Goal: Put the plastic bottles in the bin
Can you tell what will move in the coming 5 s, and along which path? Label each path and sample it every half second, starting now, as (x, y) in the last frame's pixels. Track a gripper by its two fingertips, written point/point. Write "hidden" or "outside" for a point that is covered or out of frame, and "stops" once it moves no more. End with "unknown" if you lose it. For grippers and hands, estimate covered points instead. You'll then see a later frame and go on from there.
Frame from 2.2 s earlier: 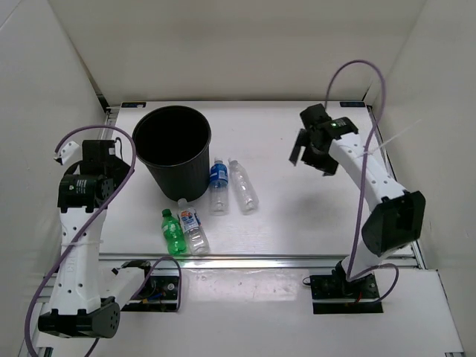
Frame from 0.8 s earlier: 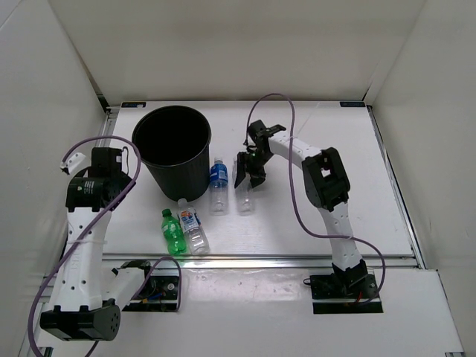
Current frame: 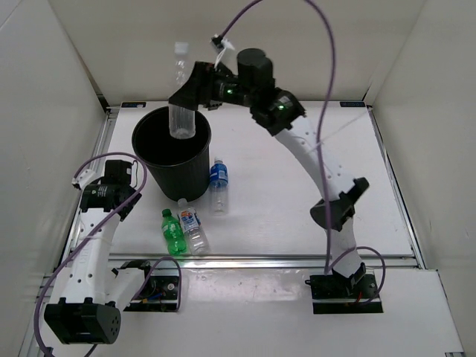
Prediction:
clear unlabeled bottle: (181, 95) (173, 162) (185, 152) (166, 158) (170, 168) (171, 165) (169, 158) (169, 158) (169, 158) (170, 157) (172, 154)
blue-label bottle: (218, 187) (218, 187) (218, 187) (217, 188) (214, 189) (214, 187) (217, 185) (232, 189) (228, 123) (206, 126) (181, 161)
robot's left gripper: (110, 226)/(128, 203) (113, 222)/(132, 200) (116, 219)/(135, 198) (119, 219)/(138, 199) (119, 223)/(139, 203) (119, 223)/(139, 203) (118, 226)/(138, 206) (118, 227)/(139, 207) (128, 225)/(147, 205) (138, 218)/(157, 200) (150, 230)/(168, 212)
robot's right gripper: (170, 98)/(187, 97) (252, 112)/(273, 120) (229, 170)/(244, 181) (208, 176)/(224, 185) (216, 190)/(227, 196) (219, 185)/(234, 195) (217, 173)/(232, 186) (224, 176)/(232, 184) (246, 120)/(255, 126) (181, 100)/(199, 99) (221, 91)/(243, 89)

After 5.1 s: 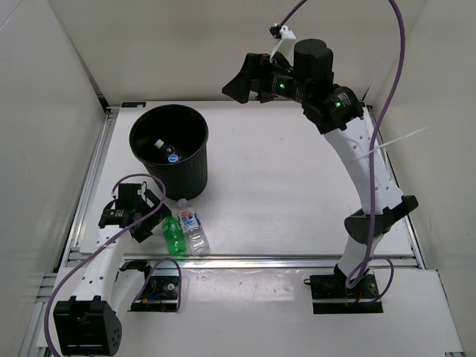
green bottle: (173, 233) (168, 233) (138, 192) (151, 155) (189, 150) (189, 149) (190, 146) stops
clear bottle with blue, white and orange label: (193, 228) (193, 228) (193, 228) (193, 228) (193, 228) (193, 228) (209, 221) (223, 213) stops
robot's left gripper: (151, 232)/(169, 214) (160, 237)/(173, 224) (118, 190)/(131, 171) (124, 116)/(144, 96) (149, 163)/(172, 157) (181, 209)/(201, 202) (186, 228)/(208, 222) (192, 237)/(214, 233) (183, 200)/(206, 196) (156, 202)/(181, 194) (150, 207)/(176, 201)
robot's right gripper: (224, 89)/(246, 86) (230, 99)/(252, 98) (238, 106)/(260, 106) (239, 106)/(260, 108) (248, 110)/(269, 114) (247, 111)/(267, 116) (247, 113)/(268, 116) (252, 119)/(272, 124) (252, 150)/(270, 157) (236, 208)/(251, 202) (224, 193)/(237, 184)

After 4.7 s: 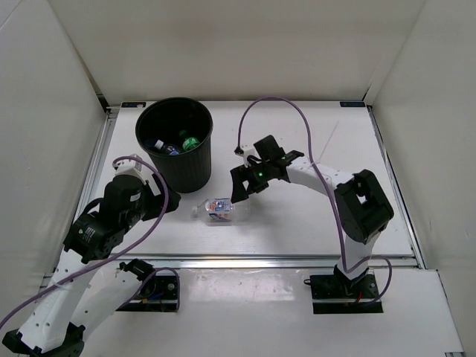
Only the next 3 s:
clear bottle with blue, white and orange label: (222, 210) (222, 211) (219, 224) (219, 238) (177, 141) (173, 132) (175, 135)
robot's left gripper: (154, 203)/(179, 195) (147, 210)/(174, 203) (145, 214)/(171, 205) (138, 219)/(163, 209) (125, 213)/(148, 195) (129, 208)/(152, 191) (130, 206)/(153, 189)
robot's right gripper: (232, 201)/(246, 194) (225, 201)/(237, 193) (220, 230)/(232, 218) (219, 249)/(229, 238) (169, 165)/(182, 147) (171, 125)/(189, 112) (197, 109)/(220, 100)

